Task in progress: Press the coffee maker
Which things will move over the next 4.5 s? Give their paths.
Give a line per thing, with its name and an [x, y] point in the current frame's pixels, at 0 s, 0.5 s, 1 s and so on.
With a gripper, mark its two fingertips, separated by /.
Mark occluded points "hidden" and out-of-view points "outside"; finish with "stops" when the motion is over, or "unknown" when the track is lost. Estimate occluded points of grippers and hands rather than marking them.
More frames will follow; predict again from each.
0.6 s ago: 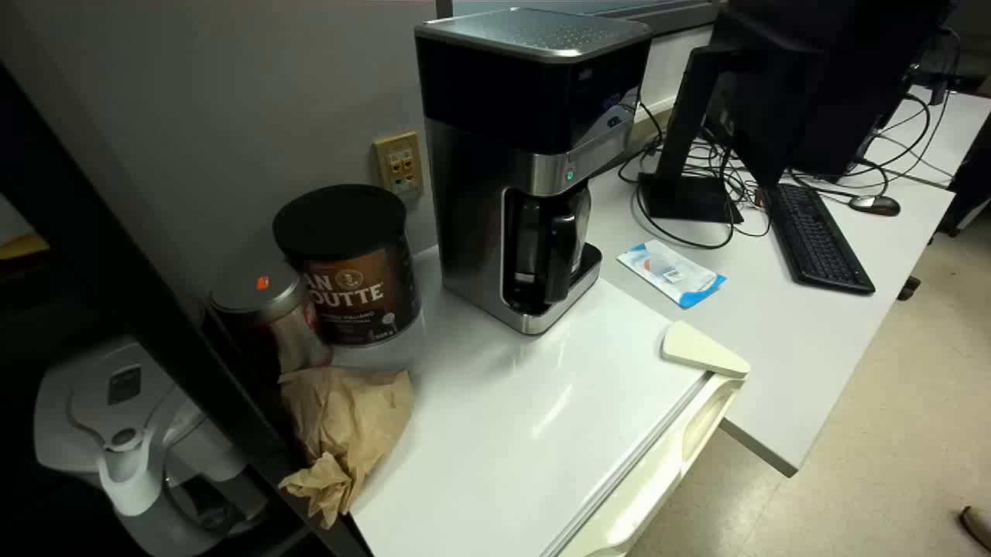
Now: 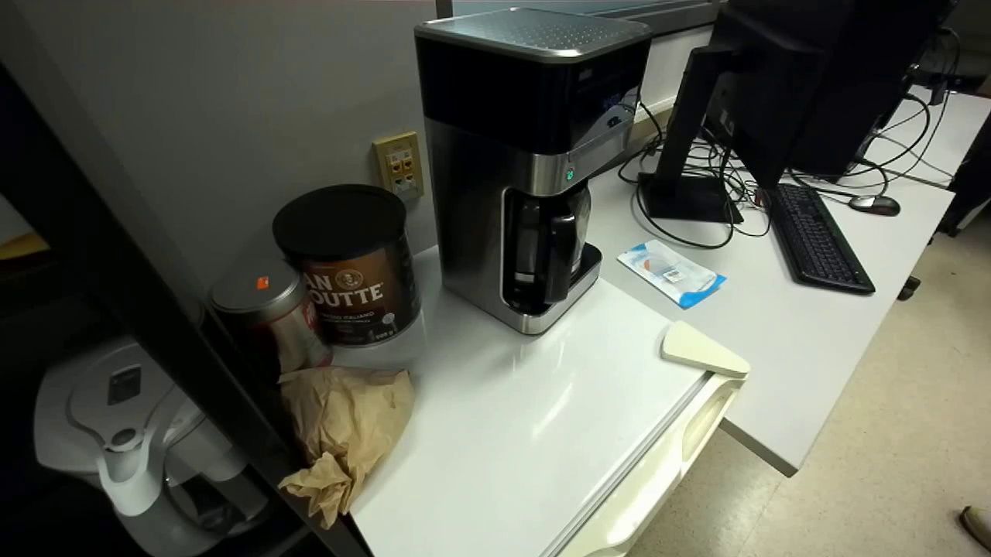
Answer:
black robot gripper: outside outside outside outside [876, 84]/[882, 84] [757, 116]/[763, 116] [689, 124]/[696, 124] [659, 126]/[666, 126] [646, 128]/[652, 127] [633, 130]/[639, 128]

